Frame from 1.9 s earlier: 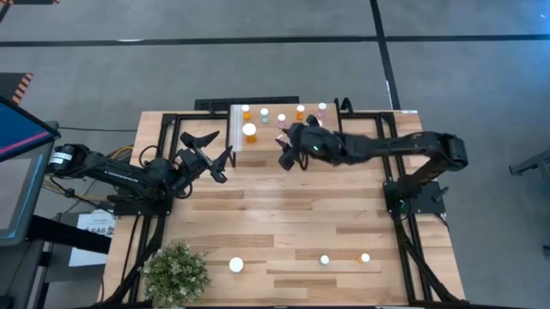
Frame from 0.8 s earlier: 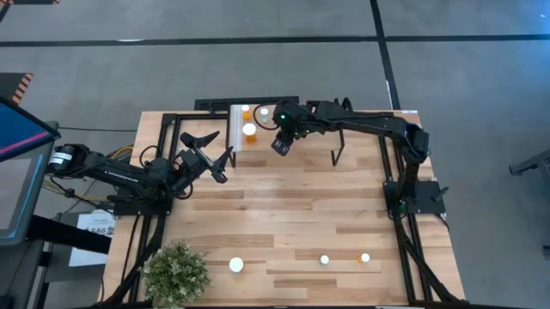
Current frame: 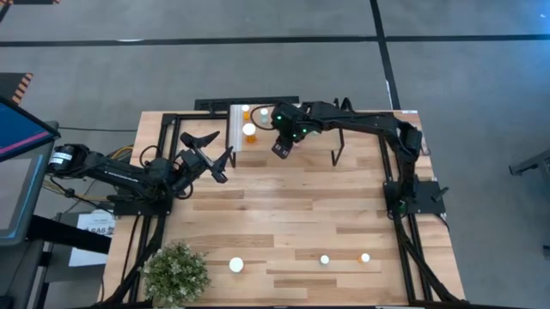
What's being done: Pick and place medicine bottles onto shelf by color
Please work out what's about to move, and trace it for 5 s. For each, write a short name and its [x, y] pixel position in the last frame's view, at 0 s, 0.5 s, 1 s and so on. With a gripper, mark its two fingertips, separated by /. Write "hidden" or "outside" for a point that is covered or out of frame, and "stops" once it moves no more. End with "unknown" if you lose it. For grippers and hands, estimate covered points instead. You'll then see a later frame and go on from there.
pink medicine bottle: [292, 142] [292, 142] [290, 142] [284, 137] [285, 135] [287, 134] [284, 145] [280, 157] stops
robot's left gripper: [221, 132]/[233, 146] [221, 133]/[233, 147] [221, 133]/[233, 147] [222, 134]/[234, 148] [222, 134]/[234, 148] [230, 140]/[239, 155] [263, 149]/[270, 166] [279, 155]/[282, 172] [280, 159]/[282, 173] [284, 157]/[286, 171] [284, 159]/[286, 167]
robot's right gripper: [279, 145]/[284, 137] [280, 146]/[285, 138] [280, 145]/[284, 140] [272, 143]/[275, 137] [282, 134]/[286, 127] [283, 130]/[287, 124] [279, 145]/[281, 137] [277, 157]/[277, 148] stops

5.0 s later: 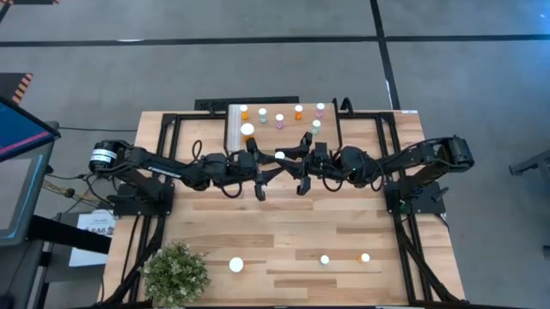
pink medicine bottle: [279, 159] [279, 159] [279, 157] [284, 150] [288, 143] [291, 137] [293, 132] [293, 130] [291, 131] [292, 138] [295, 134]
robot's left gripper: [284, 159]/[286, 167] [278, 158]/[280, 164] [276, 159]/[277, 165] [270, 153]/[274, 165] [249, 143]/[255, 155] stops
robot's right gripper: [276, 159]/[277, 151] [275, 160]/[276, 151] [274, 161]/[275, 153] [275, 157]/[276, 149] [287, 137]/[291, 130] [289, 127]/[295, 122] [289, 125]/[295, 121] [285, 129]/[290, 124] [285, 127]/[290, 122] [286, 134]/[291, 128] [289, 131]/[294, 126]

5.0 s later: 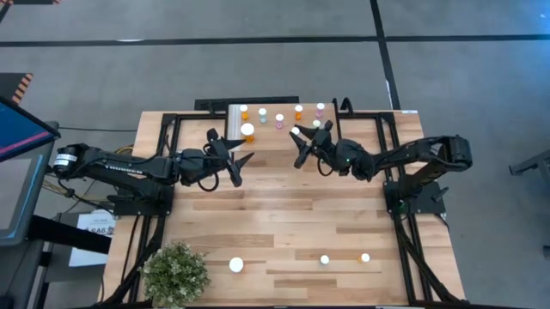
pink medicine bottle: [295, 134] [292, 135] [284, 139] [270, 136] stops
robot's right gripper: [289, 131]/[294, 126] [287, 133]/[291, 127] [279, 141]/[283, 133] [263, 137]/[267, 130] [261, 132]/[266, 126] [262, 135]/[267, 128] [261, 134]/[268, 127] [261, 135]/[269, 125] [268, 132]/[275, 121] [301, 142]/[304, 129] [333, 143]/[332, 129]

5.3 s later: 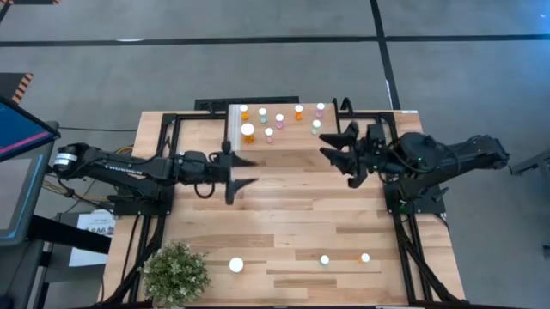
robot's left gripper: [256, 163]/[258, 176] [243, 212]/[240, 226] [251, 224]/[247, 238] [261, 214]/[257, 229] [265, 204]/[262, 220] [267, 196]/[265, 212] stops
robot's right gripper: [322, 149]/[321, 136] [333, 203]/[328, 185] [310, 219]/[308, 204] [302, 235]/[301, 222] [337, 239]/[339, 228] [367, 249]/[372, 238] [373, 257]/[379, 246] [367, 260]/[373, 249] [364, 263]/[368, 251] [365, 264]/[369, 252] [361, 261]/[366, 248]

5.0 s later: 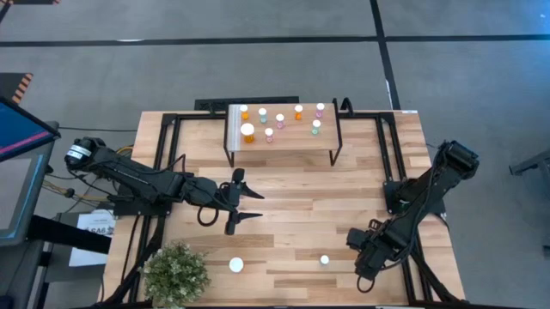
small orange medicine bottle: hidden [363, 258] hidden hidden hidden hidden [322, 169] [330, 132] [328, 131] [320, 130] [327, 134]
robot's right gripper: [361, 261]/[366, 248] [364, 263]/[367, 250] [364, 263]/[368, 250] [364, 261]/[367, 251] [362, 261]/[364, 254] [348, 237]/[350, 229] [325, 171]/[327, 164] [333, 135]/[335, 129] [329, 134]/[331, 128] [322, 131]/[324, 124] [324, 133]/[326, 127]

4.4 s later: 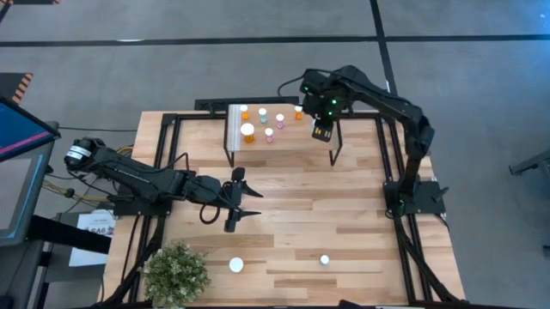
small orange medicine bottle: [319, 129] [325, 133] [332, 137] [327, 136] stops
robot's right gripper: [322, 131]/[324, 125] [322, 133]/[323, 127] [335, 141]/[337, 134] [329, 138]/[331, 132] [326, 135]/[328, 127] [327, 137]/[331, 127] [334, 137]/[338, 128] [340, 139]/[346, 130] [337, 196]/[340, 184] [335, 242]/[336, 229] [326, 261]/[327, 248]

